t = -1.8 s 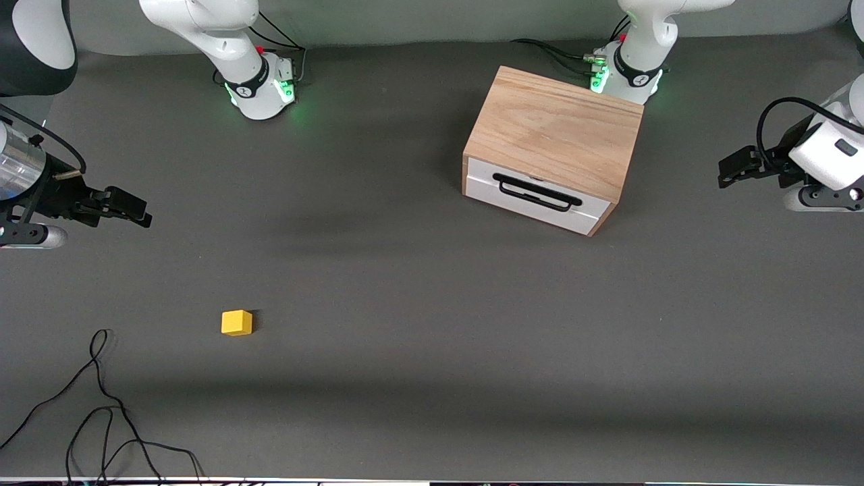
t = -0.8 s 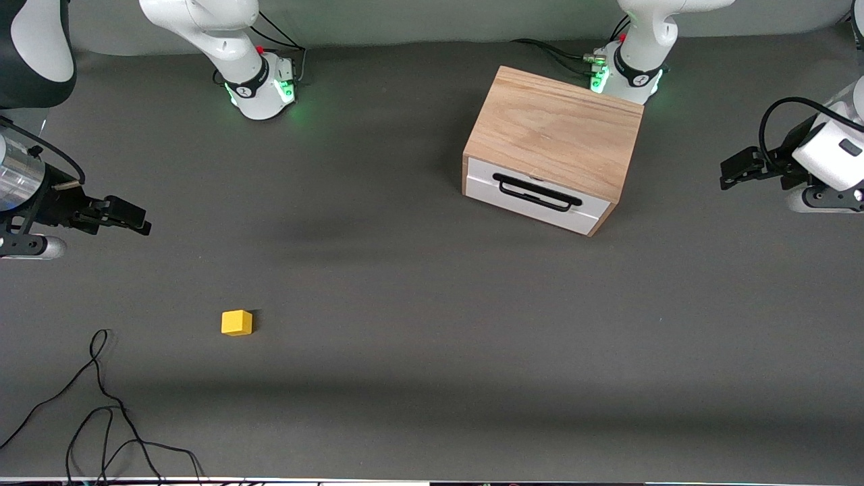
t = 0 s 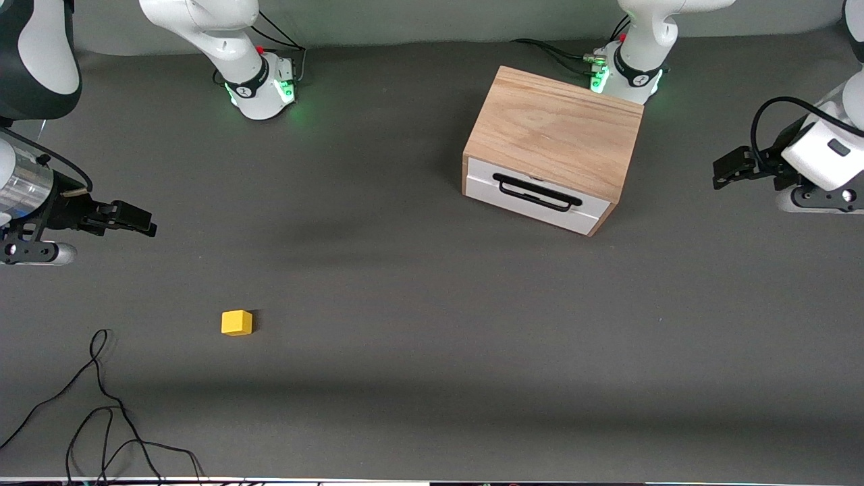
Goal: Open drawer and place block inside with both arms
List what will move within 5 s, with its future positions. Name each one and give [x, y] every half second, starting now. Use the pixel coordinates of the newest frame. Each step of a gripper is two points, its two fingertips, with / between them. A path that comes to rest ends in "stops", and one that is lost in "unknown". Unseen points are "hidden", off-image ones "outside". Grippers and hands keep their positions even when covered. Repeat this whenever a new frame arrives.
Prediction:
white-fronted wooden drawer with black handle: [545, 167] [545, 167] [545, 167] [545, 167] [545, 167] [545, 167] [545, 167] [545, 167] [545, 169] [541, 177] [536, 189]
robot's left gripper: [717, 184]/[774, 185] [658, 177]/[710, 164] [551, 161]/[585, 125] [522, 187]/[544, 146] [519, 228]/[539, 192] [524, 241]/[542, 206] [525, 235]/[543, 201] [522, 229]/[540, 195] [518, 231]/[536, 198] [512, 243]/[530, 209] [507, 261]/[525, 228]
robot's right gripper: [106, 231]/[153, 232] [110, 233]/[156, 234] [113, 236]/[159, 238] [113, 242]/[160, 243] [134, 275]/[179, 276] [182, 319]/[221, 319] [209, 327]/[246, 325] [212, 326]/[249, 322] [218, 324]/[253, 319] stops

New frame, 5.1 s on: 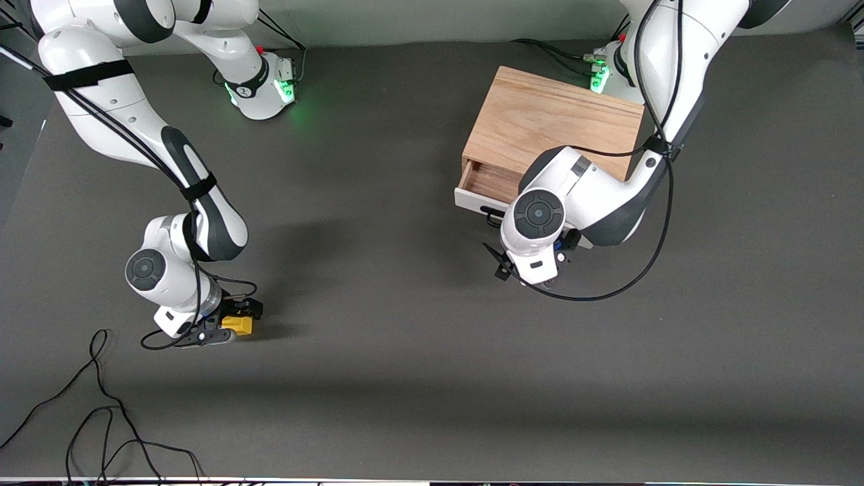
yellow block: [236, 323] [236, 323] [236, 323] [236, 323] [235, 326] [218, 329] [237, 305] [299, 271] [403, 254] [465, 221] [492, 217]
white-fronted wooden drawer with black handle: [535, 193] [530, 204] [526, 215] [522, 224] stops
robot's left gripper: [505, 266]/[523, 232] [497, 278]/[516, 245] [494, 289]/[512, 256] [481, 320]/[498, 287] [521, 317]/[544, 280] [631, 242]/[674, 215] [697, 196]/[749, 188] [699, 186]/[753, 185] [720, 191]/[774, 190] [718, 194]/[773, 194] [720, 196]/[775, 197]
robot's right gripper: [222, 321]/[257, 316] [223, 321]/[257, 316] [227, 321]/[255, 318] [229, 322]/[253, 319] [230, 325]/[250, 322] [210, 327]/[233, 324] [210, 301]/[236, 300] [298, 262]/[325, 266] [403, 247]/[429, 252] [456, 219]/[481, 223] [483, 219]/[506, 223]

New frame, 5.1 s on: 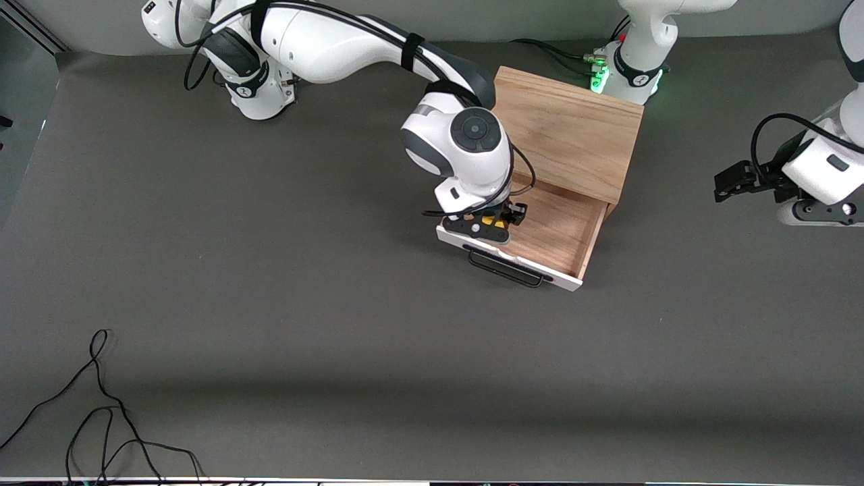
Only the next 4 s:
robot's right gripper: [483, 220]/[505, 225] [490, 214]/[511, 220] [494, 212]/[515, 218] [496, 210]/[517, 216] [490, 206]/[526, 217] [485, 209]/[523, 222] [412, 221]/[456, 234] [257, 252]/[304, 260] [140, 232]/[186, 239]

